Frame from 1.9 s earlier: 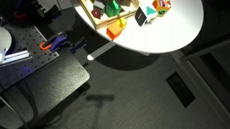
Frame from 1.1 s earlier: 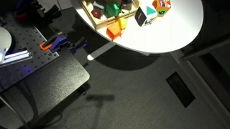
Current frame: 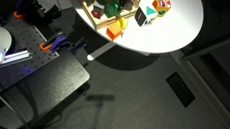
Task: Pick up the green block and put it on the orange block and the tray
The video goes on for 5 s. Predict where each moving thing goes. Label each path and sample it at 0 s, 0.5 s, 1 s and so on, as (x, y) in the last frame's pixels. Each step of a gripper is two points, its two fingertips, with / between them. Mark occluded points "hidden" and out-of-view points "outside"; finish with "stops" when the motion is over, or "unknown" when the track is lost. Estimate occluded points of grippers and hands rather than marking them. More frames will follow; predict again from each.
green block: (113, 8) (116, 6) (119, 4) (119, 9) (118, 16) (118, 18) stops
robot gripper: (118, 11)/(112, 4) (122, 9)/(115, 2) (125, 6)/(119, 0) (125, 12)/(119, 5) (124, 19)/(118, 10) (124, 23)/(116, 10) (126, 20)/(118, 6) (130, 12)/(122, 0) outside outside outside

